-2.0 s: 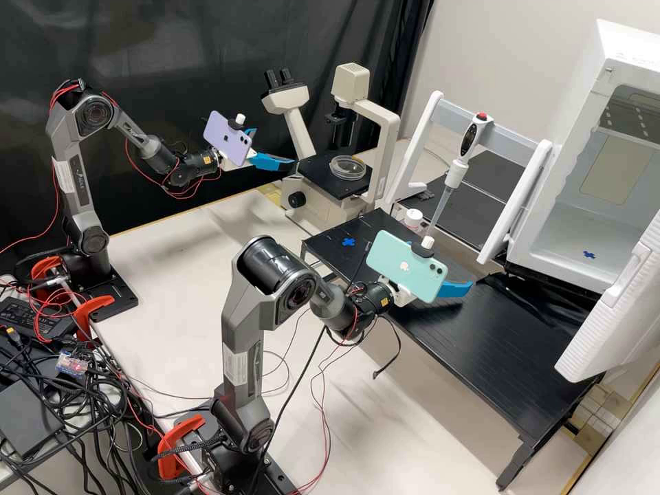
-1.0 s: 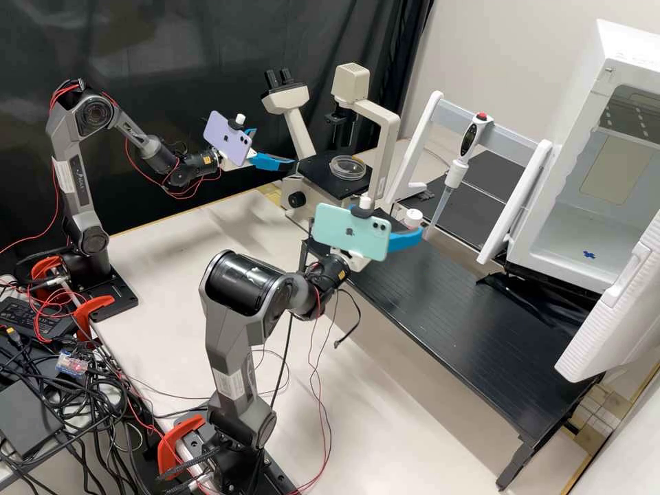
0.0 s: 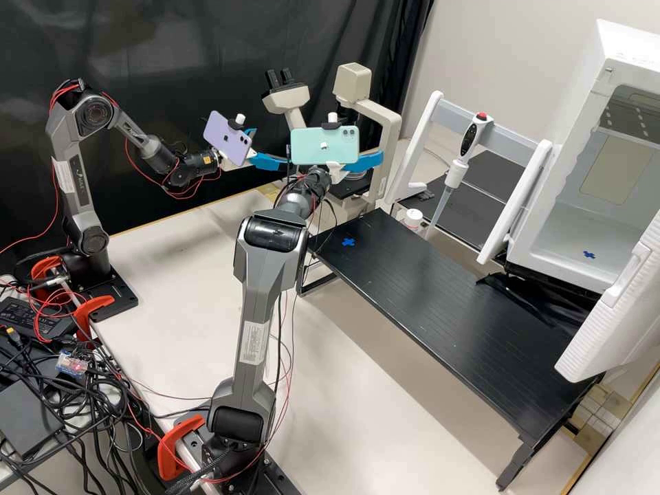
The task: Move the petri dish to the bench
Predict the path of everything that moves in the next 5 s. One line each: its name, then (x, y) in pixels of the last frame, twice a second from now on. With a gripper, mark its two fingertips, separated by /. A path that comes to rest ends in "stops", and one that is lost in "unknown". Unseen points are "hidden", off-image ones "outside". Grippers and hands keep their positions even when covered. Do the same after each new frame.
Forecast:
robot's right gripper: (380, 155)/(318, 151) (385, 156)/(325, 143) (351, 183)/(291, 174) (349, 183)/(288, 174) (352, 185)/(292, 176) (353, 185)/(292, 175) (356, 177)/(295, 167) (369, 169)/(311, 155) (370, 173)/(314, 156) (372, 174)/(318, 158) (373, 185)/(322, 165)

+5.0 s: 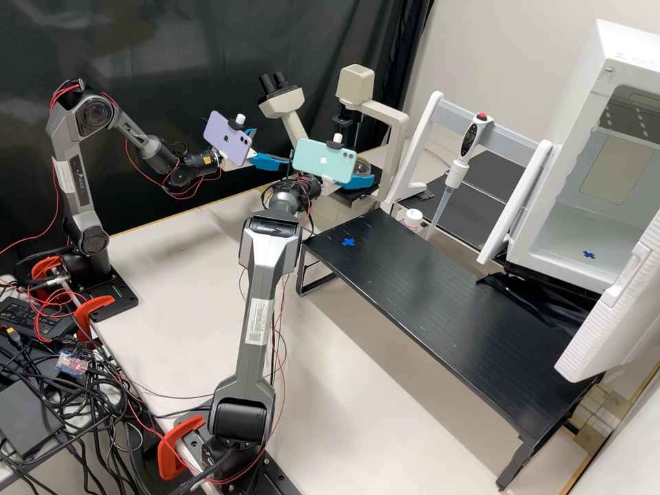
clear petri dish: (353, 168) (353, 168) (352, 168) (350, 168) (348, 166) (342, 172) (331, 184) (342, 209) (356, 230) stops
robot's right gripper: (373, 185)/(322, 165) (361, 185)/(337, 176) (361, 186)/(337, 177) (358, 187)/(334, 178) (357, 187)/(333, 178) (354, 187)/(330, 179) (345, 182)/(318, 175) (356, 208)/(328, 199) (370, 234)/(342, 223) (370, 237)/(342, 226) (387, 245)/(324, 224)

